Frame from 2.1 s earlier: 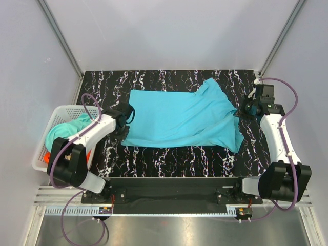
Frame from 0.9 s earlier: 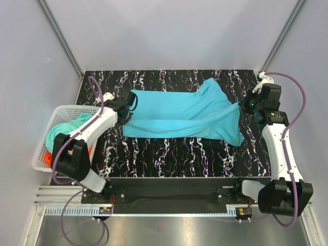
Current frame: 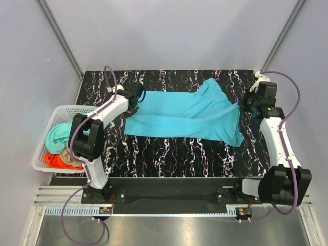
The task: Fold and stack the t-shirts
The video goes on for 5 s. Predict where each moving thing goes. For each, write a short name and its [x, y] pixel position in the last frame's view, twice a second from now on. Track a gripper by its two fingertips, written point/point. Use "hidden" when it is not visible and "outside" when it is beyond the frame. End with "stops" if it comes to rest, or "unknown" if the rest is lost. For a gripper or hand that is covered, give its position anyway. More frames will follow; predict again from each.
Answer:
robot's left gripper: [129, 115]/[129, 115] [128, 117]/[129, 117] [124, 118]/[132, 113] [127, 130]/[135, 127] [124, 132]/[133, 128] [124, 132]/[133, 129] [124, 132]/[133, 129] [125, 133]/[133, 129] [125, 133]/[133, 129] [125, 133]/[133, 129] [127, 118]/[135, 113]
robot's right gripper: [239, 102]/[239, 102] [238, 102]/[238, 102] [234, 102]/[234, 102] [233, 103]/[233, 103] [227, 101]/[227, 101] [224, 96]/[224, 96] [220, 95]/[220, 95] [215, 92]/[215, 92] stops

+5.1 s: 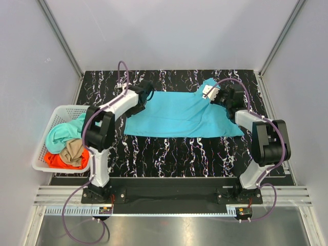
turquoise t-shirt: [184, 113] [184, 113] [184, 113] [184, 113] [184, 113] [184, 114] [184, 118] stops
robot's left gripper: [128, 117]/[135, 112] [124, 120]/[131, 116] [125, 116]/[133, 112] [136, 117]/[145, 113] [134, 122]/[143, 118] [130, 124]/[139, 119] [129, 131]/[138, 125] [128, 129]/[140, 122] [149, 113]/[161, 110] [147, 103]/[159, 102] [147, 103]/[159, 101]
robot's right gripper: [214, 91]/[214, 91] [214, 91]/[218, 88] [225, 95]/[230, 98] [236, 134]/[241, 140] [239, 134]/[243, 139] [244, 138]/[244, 138] [245, 143]/[245, 143] [247, 142]/[249, 145] [226, 109]/[231, 112] [220, 83]/[226, 86] [212, 81]/[217, 83]

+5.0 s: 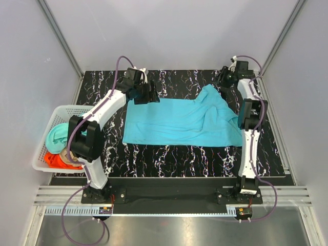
robot's left gripper: [147, 103]/[159, 101] [150, 103]/[161, 101] [151, 104]/[162, 101] [151, 103]/[162, 101] [151, 103]/[162, 101] [152, 104]/[163, 101] [152, 104]/[163, 102] [153, 105]/[163, 102] [153, 105]/[164, 102] [151, 105]/[162, 102] [129, 92]/[140, 91]
robot's right gripper: [212, 81]/[217, 83] [206, 80]/[211, 82] [207, 83]/[211, 83] [205, 84]/[209, 83] [205, 84]/[209, 84] [207, 83]/[212, 82] [208, 83]/[214, 81] [211, 83]/[217, 82] [210, 87]/[215, 85] [211, 85]/[211, 85] [212, 80]/[212, 80]

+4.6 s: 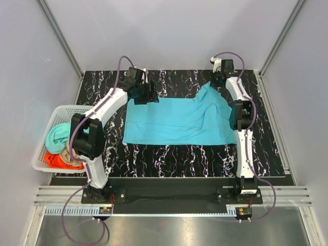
turquoise t-shirt: [185, 119] [185, 118] [185, 118] [185, 119] [185, 119] [185, 118] [184, 117] [184, 121] [184, 124] [184, 127] [183, 124]
robot's left gripper: [147, 103]/[158, 101] [129, 93]/[138, 92] [126, 98]/[135, 98] [125, 99]/[133, 99] [131, 98]/[131, 98] [130, 94]/[130, 94] [128, 94]/[128, 94] [125, 99]/[125, 99] [126, 110]/[126, 110] [126, 112]/[126, 112] [128, 99]/[128, 99]
robot's right gripper: [211, 85]/[211, 85] [213, 76]/[213, 76] [215, 82]/[215, 82] [216, 82]/[216, 82] [218, 82]/[218, 82] [221, 81]/[221, 81] [226, 84]/[226, 84] [230, 91]/[230, 91] [232, 108]/[232, 108] [233, 119]/[233, 119] [234, 113]/[234, 113]

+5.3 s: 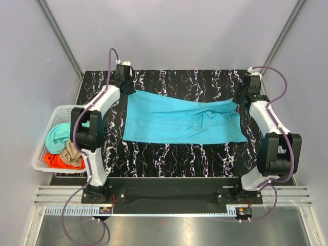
robot's left gripper: [131, 91]/[131, 91] [130, 92]/[130, 92] [129, 103]/[129, 103] [129, 107]/[129, 107] [128, 109]/[128, 109] [122, 111]/[129, 110] [133, 112]/[141, 110] [132, 117]/[140, 115] [132, 117]/[140, 115] [129, 118]/[137, 116] [131, 115]/[140, 113]
robot's right gripper: [236, 99]/[236, 99] [235, 92]/[235, 92] [235, 101]/[235, 101] [235, 112]/[235, 112] [234, 117]/[234, 117] [231, 120]/[235, 122] [220, 108]/[225, 110] [210, 107]/[216, 108] [209, 110]/[209, 110] [207, 112]/[207, 112] [202, 127]/[204, 126]

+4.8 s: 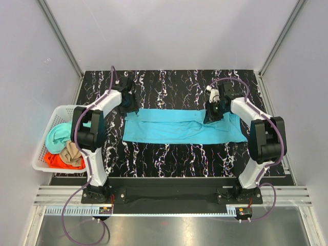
robot's left gripper: [127, 116]/[136, 114] [157, 120]/[166, 118] [186, 126]/[194, 122] [194, 125]/[203, 120] [196, 127]/[204, 123] [197, 128]/[204, 125] [202, 127]/[202, 127] [197, 131]/[197, 131] [190, 129]/[197, 128] [163, 110]/[171, 107] [155, 112]/[163, 110]
robot's right gripper: [204, 123]/[205, 123] [210, 116]/[215, 117] [227, 117]/[232, 120] [227, 119]/[232, 122] [227, 120]/[232, 123] [228, 122]/[229, 123] [229, 125]/[229, 125] [230, 131]/[230, 131] [231, 110]/[236, 113] [225, 109]/[231, 111] [224, 113]/[229, 114]

